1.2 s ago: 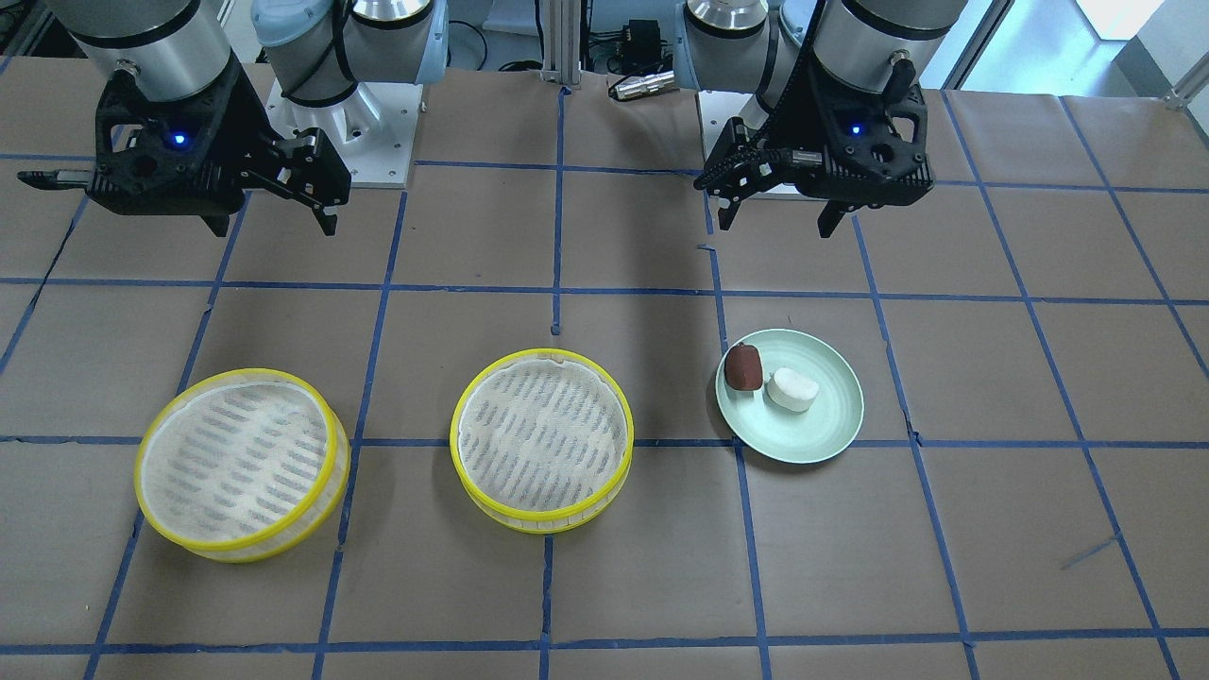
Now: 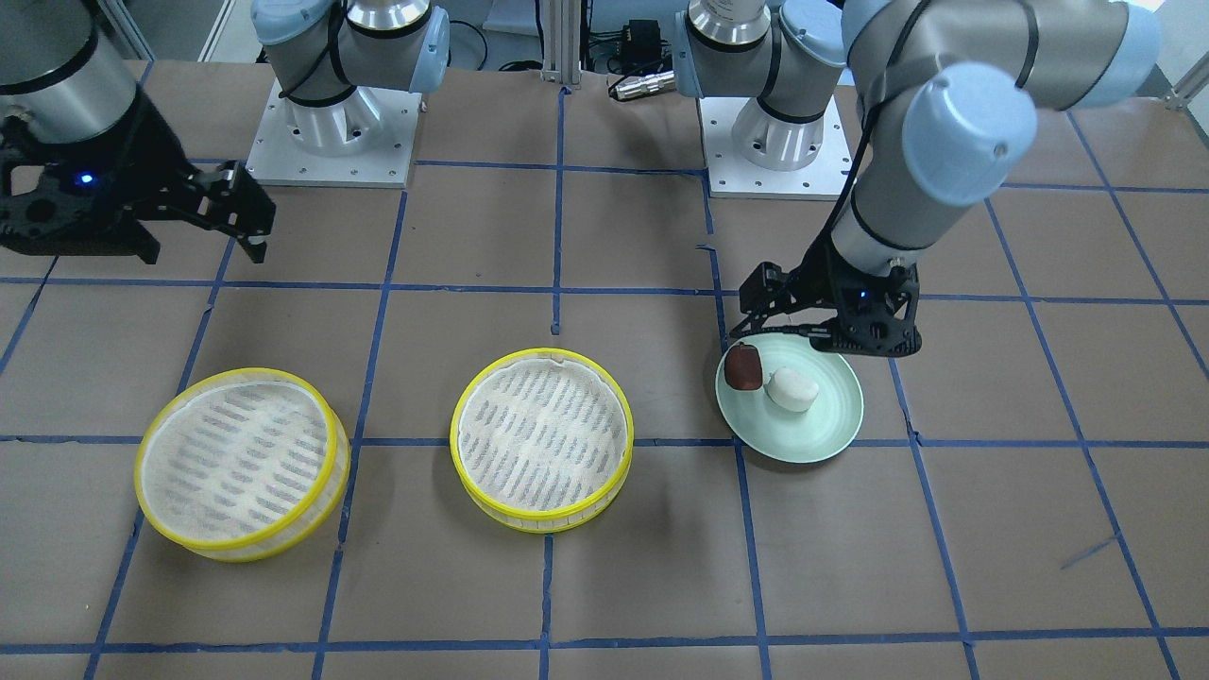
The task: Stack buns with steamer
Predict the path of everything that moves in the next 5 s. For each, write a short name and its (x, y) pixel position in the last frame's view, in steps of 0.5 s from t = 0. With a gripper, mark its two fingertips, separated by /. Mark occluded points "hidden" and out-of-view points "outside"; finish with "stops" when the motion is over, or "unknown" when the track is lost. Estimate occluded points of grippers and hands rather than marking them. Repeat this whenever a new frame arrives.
yellow-rimmed steamer tray: (242, 465) (242, 465) (242, 465) (242, 465) (242, 465) (242, 465) (242, 466) (242, 466) (340, 451) (460, 433) (539, 420)
white bun: (793, 389) hidden hidden hidden hidden (563, 402) (551, 399) (540, 395) hidden hidden hidden
robot's left gripper: (833, 326)/(756, 321) (834, 396)/(767, 385) (824, 398)/(768, 389) (812, 405)/(794, 403) (726, 407)/(716, 411) (578, 404)/(562, 418) (582, 396)/(537, 437) (708, 396)/(646, 418) (775, 373)/(717, 379) (764, 372)/(726, 373) (764, 387)/(755, 387)
robot's right gripper: (262, 257)/(164, 258) (174, 337)/(80, 337) (161, 404)/(74, 407) (177, 443)/(95, 447) (183, 447)/(110, 448) (177, 445)/(138, 445) (151, 449)/(144, 449) (139, 454)/(132, 453) (314, 423)/(307, 422) (444, 394)/(437, 392) (452, 393)/(446, 392)

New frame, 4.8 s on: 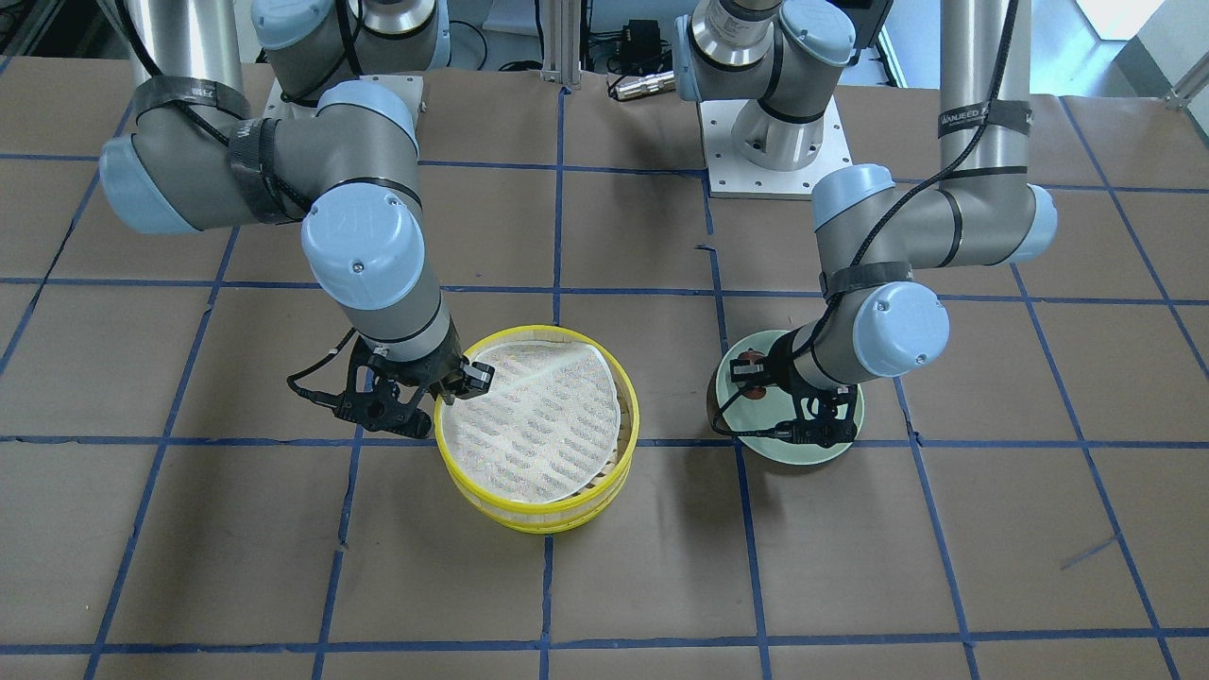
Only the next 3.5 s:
brown bun: (750, 372) (718, 391) (672, 401) (599, 390) (571, 416) (561, 423) (551, 430) (542, 436)
robot's left gripper: (758, 380)/(745, 381) (761, 403)/(755, 405) (650, 407)/(646, 412) (582, 397)/(561, 426) (599, 372)/(556, 421) (641, 360)/(589, 398) (828, 238)/(741, 254) (850, 214)/(756, 220)
robot's right gripper: (450, 394)/(444, 393) (455, 391)/(449, 390) (452, 387)/(446, 385) (457, 392)/(427, 385) (376, 361)/(291, 352) (337, 243)/(241, 237) (346, 241)/(249, 239) (337, 244)/(238, 245)

